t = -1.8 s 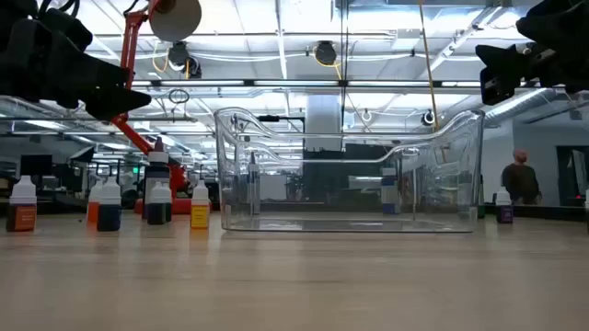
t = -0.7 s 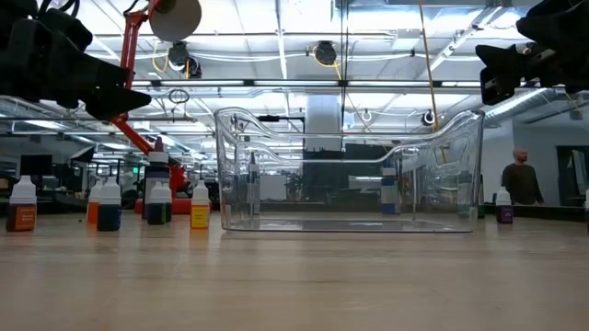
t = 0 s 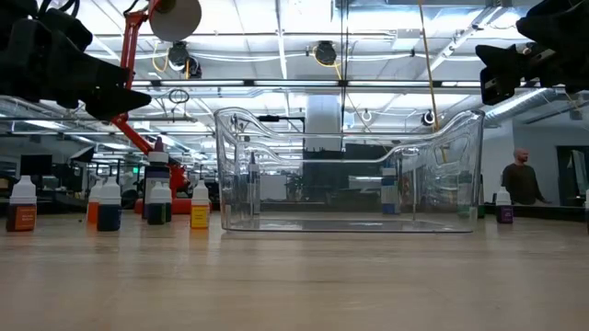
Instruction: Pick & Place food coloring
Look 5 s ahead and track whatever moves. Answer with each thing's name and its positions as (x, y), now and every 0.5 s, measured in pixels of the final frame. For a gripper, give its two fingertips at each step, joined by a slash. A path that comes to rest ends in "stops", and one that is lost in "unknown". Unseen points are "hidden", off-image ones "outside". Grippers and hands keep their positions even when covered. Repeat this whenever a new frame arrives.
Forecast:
robot's right gripper: (513, 19)/(481, 42) (513, 19)/(481, 42) (508, 15)/(477, 36) outside/(482, 10) outside/(474, 14) (458, 58)/(456, 75) (474, 77)/(483, 82) (499, 142)/(508, 138) (487, 176)/(498, 174) stops

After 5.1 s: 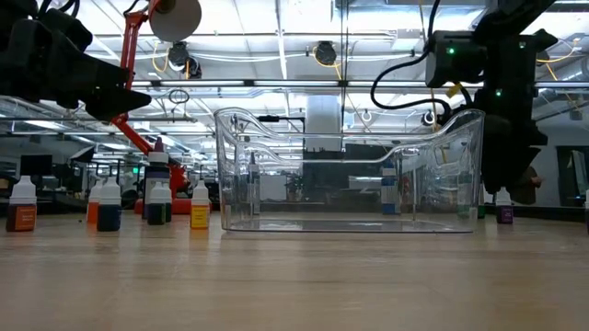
purple food coloring bottle: (504, 206) (504, 206) (504, 206) (504, 206) (504, 206) (504, 206) (504, 206) (504, 206) (504, 206) (504, 205) (488, 184)
robot's right gripper: (489, 178)/(500, 176) (489, 180)/(501, 177) (493, 180)/(504, 177) (492, 184)/(504, 181) (496, 192)/(508, 189) (491, 185)/(503, 183) (491, 184)/(503, 181) (492, 184)/(504, 181) (496, 184)/(501, 182) (496, 183)/(499, 183) (481, 170)/(483, 170)

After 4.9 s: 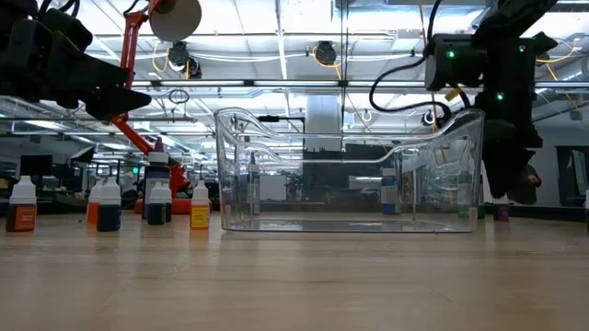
purple food coloring bottle: (501, 203) (436, 105) (369, 92) (335, 110) (353, 177) (360, 203) stops
robot's right gripper: (491, 181)/(493, 180) (439, 89)/(441, 90) (360, 51)/(361, 53) (348, 109)/(348, 110) (367, 179)/(367, 179) (369, 190)/(369, 189) (367, 182)/(369, 182) (467, 80)/(469, 84) (587, 107)/outside outside (587, 157)/outside

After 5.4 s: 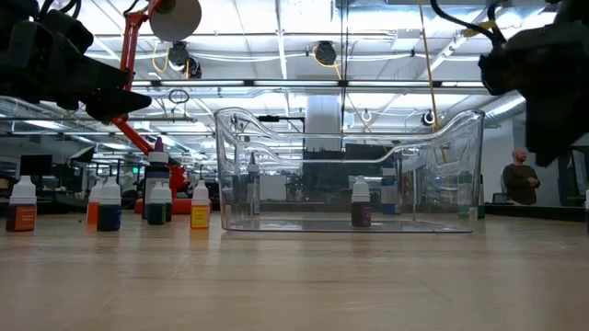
purple food coloring bottle: (361, 203) (361, 203) (361, 203) (361, 203) (361, 203) (361, 203) (366, 203) (373, 203) stops
clear plastic bin: (349, 177) (349, 177) (349, 177) (349, 177) (349, 177) (349, 177) (355, 177) (362, 177) stops
robot's right gripper: (527, 141)/(535, 149) (423, 37)/(418, 55) (450, 21)/(444, 27) (569, 116)/(556, 116) outside/(587, 139) outside outside outside outside (566, 154)/(577, 148) outside

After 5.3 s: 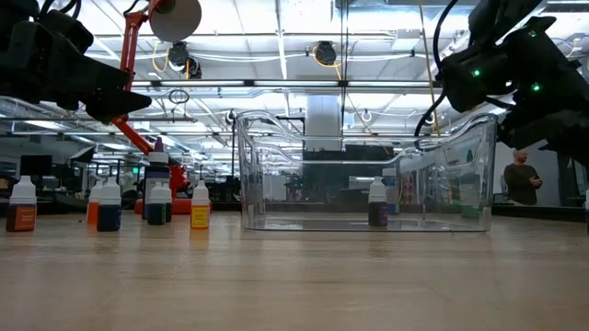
robot's right gripper: outside outside outside (570, 177)/(584, 171) (587, 179)/outside outside outside (571, 181)/(581, 174) (542, 154)/(548, 150) outside outside

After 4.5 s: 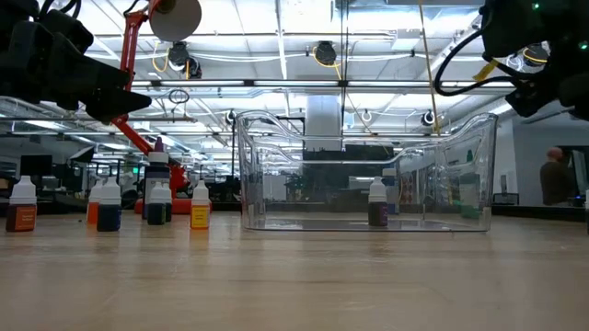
robot's right gripper: outside outside outside outside outside (576, 133)/(581, 140) outside outside/(585, 136) outside outside outside/(585, 184)

